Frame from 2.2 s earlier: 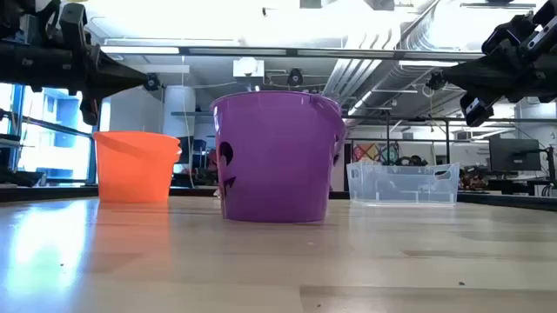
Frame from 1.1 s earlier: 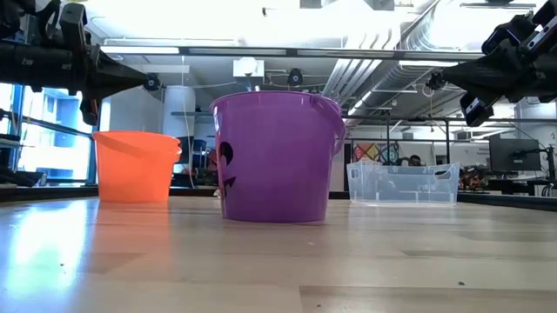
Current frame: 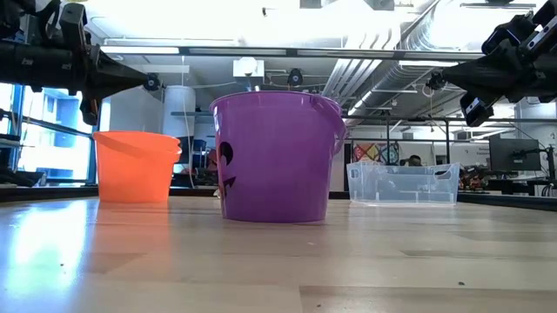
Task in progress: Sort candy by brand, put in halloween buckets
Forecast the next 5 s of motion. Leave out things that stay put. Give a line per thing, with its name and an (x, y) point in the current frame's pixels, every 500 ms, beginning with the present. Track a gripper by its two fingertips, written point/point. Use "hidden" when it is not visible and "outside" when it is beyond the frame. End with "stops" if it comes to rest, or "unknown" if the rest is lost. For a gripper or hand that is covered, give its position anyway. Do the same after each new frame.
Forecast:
teal and white wrapped candy: (221, 193) (221, 193) (221, 193) (221, 193) (221, 193) (221, 193) (221, 193) hidden hidden (131, 113) hidden
robot's left gripper: (148, 80)/(148, 80) (148, 73)/(148, 73) (154, 40)/(154, 40) (219, 76)/(220, 75) (228, 148)/(232, 146) (228, 184)/(236, 182) (225, 197)/(233, 197) (239, 164)/(239, 164) (206, 100)/(206, 100) (133, 117)/(133, 117) (139, 122)/(149, 119)

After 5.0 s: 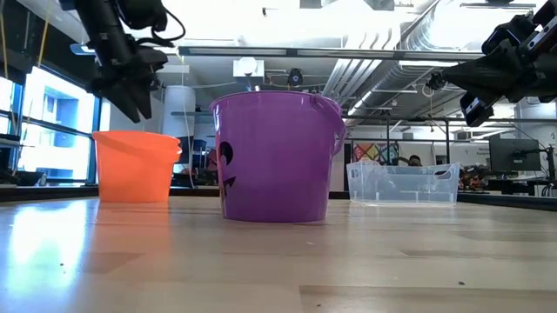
light green wrapped candy: hidden hidden hidden hidden hidden (78, 59) (137, 102) hidden hidden hidden hidden
robot's left gripper: (139, 122)/(149, 119) (81, 51)/(68, 23) outside outside outside (107, 51)/(106, 51) (135, 119)/(135, 119) (139, 124)/(143, 124) (185, 59)/(187, 38) (240, 89)/(250, 81) (259, 168)/(262, 169)

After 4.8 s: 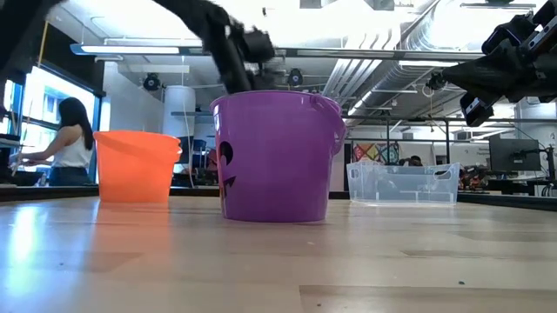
orange and white wrapped candy: hidden hidden hidden hidden hidden (186, 102) (146, 123) (143, 127) hidden hidden hidden
robot's left gripper: (256, 141)/(265, 139) (265, 177)/(263, 178) (277, 190)/(273, 192) (271, 194)/(270, 194) (269, 122)/(269, 122) (187, 101)/(187, 101) (149, 122)/(151, 121) (146, 126)/(154, 121) (138, 126)/(154, 119) (219, 37)/(224, 16) (207, 7)/outside
robot's right gripper: (443, 79)/(443, 79) (443, 79)/(443, 79) (443, 79)/(443, 79) (443, 79)/(443, 79) (443, 79)/(443, 79) (443, 79)/(443, 79) (443, 79)/(443, 79) (443, 79)/(443, 79) (443, 79)/(443, 79) (443, 79)/(443, 79) (437, 54)/(437, 54)

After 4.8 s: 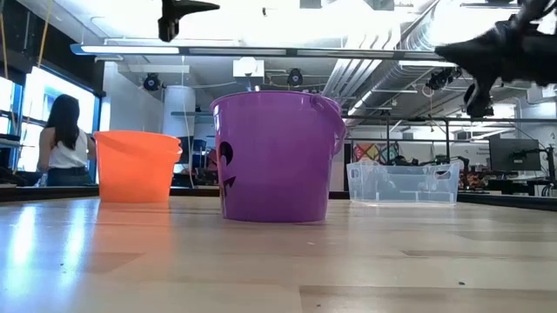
robot's left gripper: (219, 7)/outside (181, 8)/outside (165, 58)/(163, 35) (164, 49)/(159, 25) (172, 41)/(167, 16) (173, 46)/(171, 21) (175, 43)/(172, 19) (177, 45)/(175, 23) (177, 45)/(176, 22) (177, 45)/(176, 22) (184, 20)/outside
robot's right gripper: (435, 51)/(435, 51) (416, 44)/(416, 44) (463, 78)/(465, 81) outside outside outside outside outside outside outside outside

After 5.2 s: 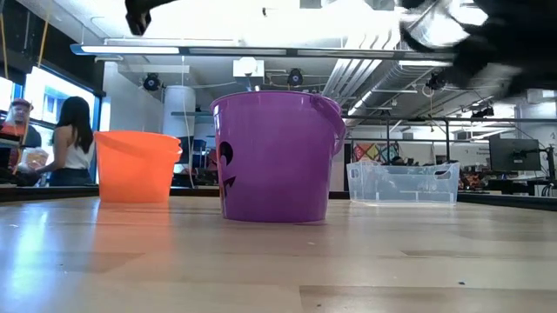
red and white wrapped candy: hidden (247, 51) (167, 83) (146, 113) hidden hidden hidden hidden hidden hidden hidden
robot's right gripper: outside (251, 50)/(251, 50) (181, 85)/(181, 85) (153, 112)/(155, 114) (178, 92)/(192, 104) (289, 101)/(298, 109) (386, 98)/(398, 111) (391, 112)/(403, 125) stops

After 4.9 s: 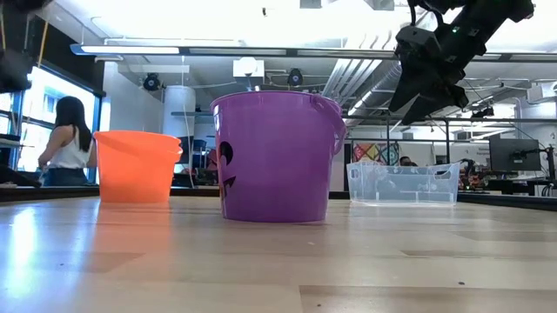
teal and white wrapped candy: hidden (177, 58) (153, 112) hidden hidden hidden hidden hidden hidden hidden hidden
robot's left gripper: outside (162, 27)/(162, 27) (150, 109)/(150, 109) (144, 123)/(151, 122) (200, 87)/(208, 79) (260, 127)/(269, 120) (270, 177)/(277, 173) (276, 179)/(276, 179) (277, 192)/(277, 192) (256, 200)/(256, 200) (222, 206)/(222, 206)
robot's right gripper: (390, 113)/(403, 125) (376, 100)/(390, 115) (362, 86)/(376, 102) (361, 84)/(375, 102) (331, 64)/(344, 85) (313, 57)/(324, 75) (317, 62)/(328, 80) stops

